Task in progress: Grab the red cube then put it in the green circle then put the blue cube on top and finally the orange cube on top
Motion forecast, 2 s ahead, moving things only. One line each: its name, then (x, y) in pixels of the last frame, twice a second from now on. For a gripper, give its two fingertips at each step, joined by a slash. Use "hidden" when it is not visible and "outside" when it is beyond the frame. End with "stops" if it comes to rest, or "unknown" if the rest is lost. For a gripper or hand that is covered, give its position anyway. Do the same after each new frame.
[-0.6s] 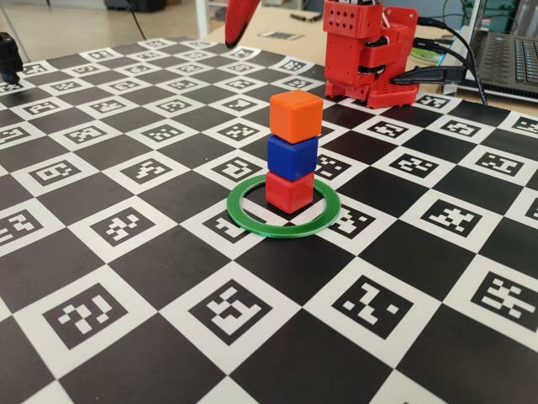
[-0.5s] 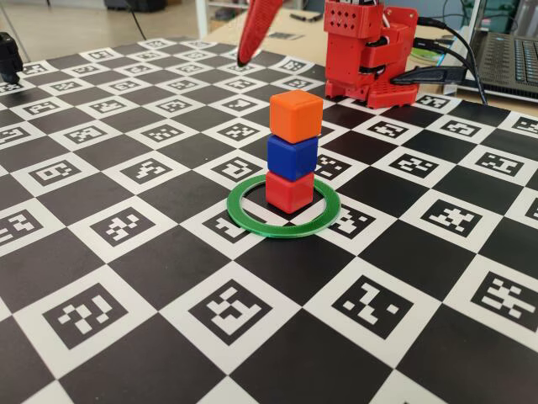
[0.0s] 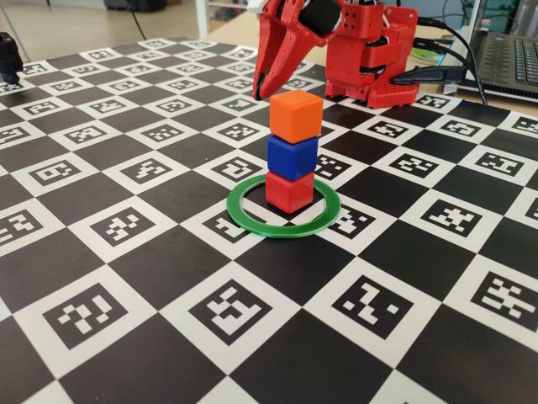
red robot gripper: (255, 97)/(260, 100) (270, 117)/(276, 120) (274, 118)/(280, 121) (279, 119)/(285, 122) (283, 120)/(290, 123)

